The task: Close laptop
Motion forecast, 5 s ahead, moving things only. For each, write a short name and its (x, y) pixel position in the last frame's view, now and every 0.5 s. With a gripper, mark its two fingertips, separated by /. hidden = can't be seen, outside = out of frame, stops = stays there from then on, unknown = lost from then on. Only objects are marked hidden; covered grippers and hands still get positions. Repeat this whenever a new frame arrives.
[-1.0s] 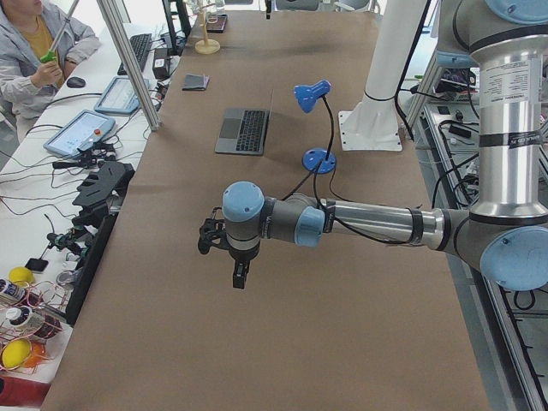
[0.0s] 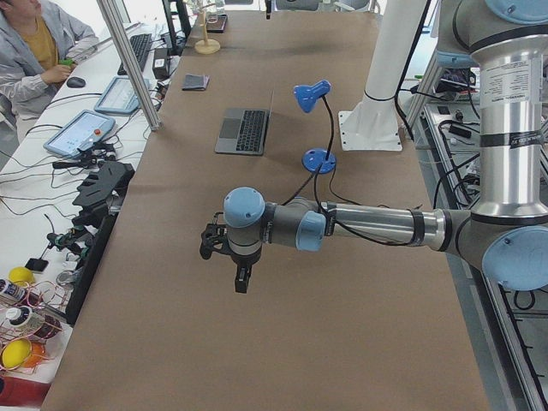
left gripper: (241, 293)/(241, 290) (241, 289)/(242, 287) (241, 286)/(242, 283) (242, 266)/(242, 264) (242, 242)/(242, 240) (253, 197)/(253, 194) (265, 152)/(265, 150) (268, 141)/(268, 138) (271, 129)/(271, 127) (268, 124)/(268, 122) (262, 123)/(262, 121)
right gripper: (268, 20)/(268, 18) (268, 20)/(268, 18) (268, 20)/(268, 18) (268, 24)/(268, 22) (268, 29)/(268, 27) (277, 43)/(277, 41) (287, 58)/(287, 56) (285, 66)/(285, 64) (284, 74)/(284, 72) (278, 76)/(278, 75) (269, 76)/(269, 74)

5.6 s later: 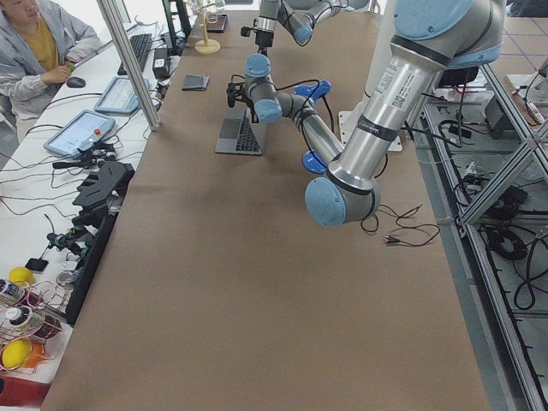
left gripper: (255, 122)/(255, 121) (241, 131)/(241, 129) (226, 139)/(227, 136) (218, 142)/(219, 140) (216, 141)/(217, 139) (219, 185)/(220, 182) (222, 238)/(223, 235) (225, 290)/(227, 288) (223, 310)/(224, 307) (220, 313)/(221, 311) (219, 309)/(220, 306)
right gripper: (259, 74)/(259, 73) (245, 86)/(245, 85) (230, 98)/(230, 97) (223, 105)/(223, 104) (225, 108)/(225, 106) (236, 83)/(236, 81) (250, 52)/(250, 51) (264, 22)/(264, 20) outside outside outside

